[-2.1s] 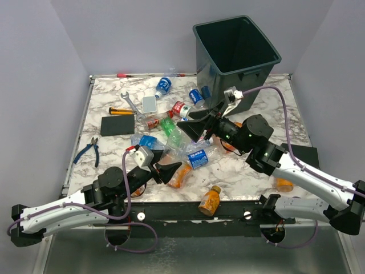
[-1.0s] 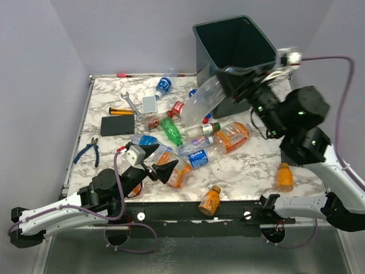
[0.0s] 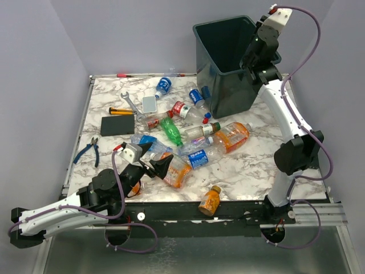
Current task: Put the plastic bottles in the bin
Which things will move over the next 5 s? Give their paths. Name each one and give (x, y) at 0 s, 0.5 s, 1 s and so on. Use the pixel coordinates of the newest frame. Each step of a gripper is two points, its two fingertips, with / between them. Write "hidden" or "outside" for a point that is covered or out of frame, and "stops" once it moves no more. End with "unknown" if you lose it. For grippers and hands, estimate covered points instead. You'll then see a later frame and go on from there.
small orange juice bottle: (210, 201) (210, 201) (210, 201) (210, 201) (210, 201) (210, 201) hidden hidden (202, 197) (189, 166) (179, 142)
robot's left gripper: (153, 143)/(173, 155) (155, 144)/(175, 156) (156, 144)/(176, 156) (155, 145)/(176, 156) (150, 144)/(172, 152) (183, 168)/(200, 182) (197, 189)/(211, 205) (199, 194)/(210, 207) (203, 188)/(212, 199) (180, 137)/(191, 144) (176, 140)/(186, 149)
robot's right gripper: (264, 26)/(271, 29) (261, 41)/(267, 43) (251, 38)/(270, 46) (244, 58)/(258, 58) (228, 137)/(238, 137) (232, 149)/(241, 154) (232, 152)/(242, 159) (232, 154)/(242, 161) (229, 154)/(239, 159) (228, 135)/(234, 132) (195, 135)/(206, 129)

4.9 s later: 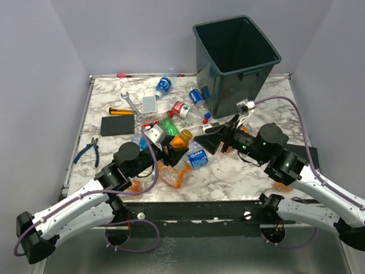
small orange juice bottle: (179, 142) (178, 143) (177, 144) (177, 146) (193, 128) (253, 44) (231, 35) (215, 42) (222, 55) (230, 69) (231, 71)
robot's left gripper: (177, 138)/(187, 147) (175, 140)/(185, 150) (176, 141)/(185, 151) (176, 142)/(185, 152) (170, 136)/(186, 152) (162, 132)/(179, 145) (159, 132)/(178, 144) (160, 133)/(178, 144) (161, 133)/(180, 145) (158, 133)/(178, 142) (150, 132)/(171, 136)
robot's right gripper: (196, 136)/(206, 129) (185, 146)/(196, 138) (179, 141)/(192, 136) (176, 140)/(182, 138) (182, 132)/(188, 129) (274, 14)/(285, 18) (237, 21)/(244, 25) (217, 31)/(224, 33) (211, 16)/(227, 20) (199, 72)/(215, 65) (210, 142)/(220, 141)

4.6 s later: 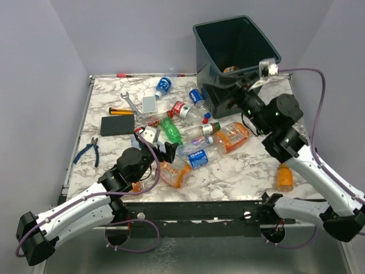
large orange-label bottle: (173, 171) (173, 171) (173, 171) (176, 171) (183, 172) (186, 176) (184, 184) (183, 187) (184, 186) (185, 182) (186, 162)
large Pepsi bottle: (201, 158) (201, 158) (201, 158) (202, 157) (204, 157) (207, 158) stops
robot's left gripper: (157, 133)/(177, 142) (150, 133)/(171, 137) (151, 151)/(171, 153) (158, 166)/(178, 164) (166, 170)/(185, 171) (174, 168)/(192, 173) (166, 173)/(183, 173) (170, 168)/(188, 170) (165, 180)/(182, 178) (175, 183)/(183, 183) (181, 165)/(186, 167)
robot's right gripper: (203, 83)/(217, 76) (212, 145)/(222, 145) (211, 158)/(223, 160) (207, 159)/(218, 162) (203, 164)/(213, 165) (202, 169)/(212, 169) (195, 182)/(202, 181) (194, 187)/(204, 186) (194, 188)/(202, 188) (195, 190)/(200, 190) (193, 174)/(202, 171)

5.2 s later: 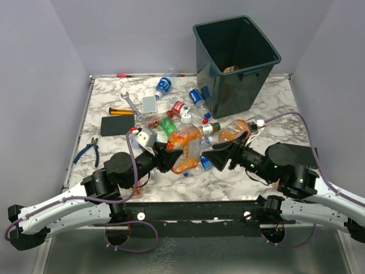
large orange-label bottle: (185, 146) (181, 146) (172, 144) (173, 146) (179, 137) (258, 41) (245, 32) (232, 47) (225, 63) (224, 68) (224, 68)
robot's left gripper: (176, 145)/(182, 150) (170, 148)/(176, 154) (166, 143)/(173, 148) (166, 143)/(173, 149) (156, 137)/(176, 151) (146, 136)/(168, 146) (140, 134)/(163, 141) (137, 133)/(161, 139) (140, 132)/(163, 139) (148, 131)/(170, 140) (177, 142)/(192, 158)
robot's right gripper: (202, 152)/(212, 145) (201, 120)/(217, 114) (178, 127)/(194, 124) (177, 127)/(184, 125) (189, 114)/(195, 113) (278, 24)/(285, 28) (261, 16)/(267, 19) (242, 22)/(247, 23) (233, 5)/(249, 11) (217, 56)/(231, 53) (229, 133)/(240, 136)

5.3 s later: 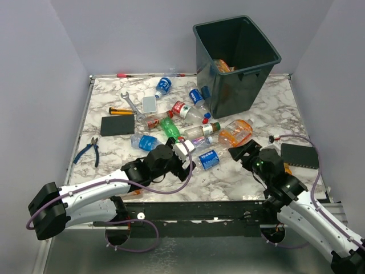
large Pepsi bottle: (208, 160) (209, 159) (209, 156) (209, 142) (200, 135) (198, 134) (199, 139) (199, 145) (206, 148) (210, 151) (200, 140)
robot's left gripper: (181, 151)/(194, 167) (182, 163)/(194, 179) (188, 169)/(192, 175) (190, 162)/(194, 167) (194, 159)/(198, 164) (195, 158)/(198, 163) (187, 150)/(199, 167) (166, 112)/(185, 128) (176, 126)/(195, 137) (189, 147)/(202, 162) (197, 163)/(202, 171)
robot's right gripper: (230, 149)/(240, 156) (226, 156)/(235, 163) (226, 156)/(234, 163) (221, 152)/(230, 154) (209, 137)/(216, 135) (195, 140)/(202, 132) (190, 138)/(194, 134) (196, 140)/(202, 134) (206, 141)/(210, 137) (202, 149)/(206, 147) (205, 148)/(209, 146)

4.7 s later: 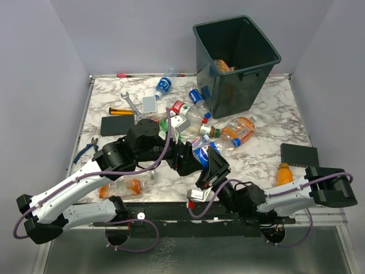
large Pepsi bottle: (210, 153) (193, 132) (175, 110) (164, 116) (168, 129) (179, 115) (209, 76) (239, 37) (230, 53) hidden (246, 77)
robot's left gripper: (192, 153)/(203, 166) (196, 162)/(201, 171) (176, 129)/(186, 135) (161, 132)/(172, 140) (161, 143)/(171, 152) (162, 143)/(172, 153) (152, 136)/(171, 149) (146, 134)/(167, 141) (139, 134)/(161, 139) (141, 135)/(162, 140) (142, 135)/(164, 141)
robot's right gripper: (204, 149)/(207, 147) (203, 150)/(212, 145) (181, 162)/(196, 145) (204, 91)/(222, 86) (179, 99)/(191, 100) (173, 100)/(177, 100) (184, 81)/(189, 80) (258, 7)/(267, 8) (238, 19)/(245, 21) (225, 60)/(231, 61) (226, 31)/(245, 34)

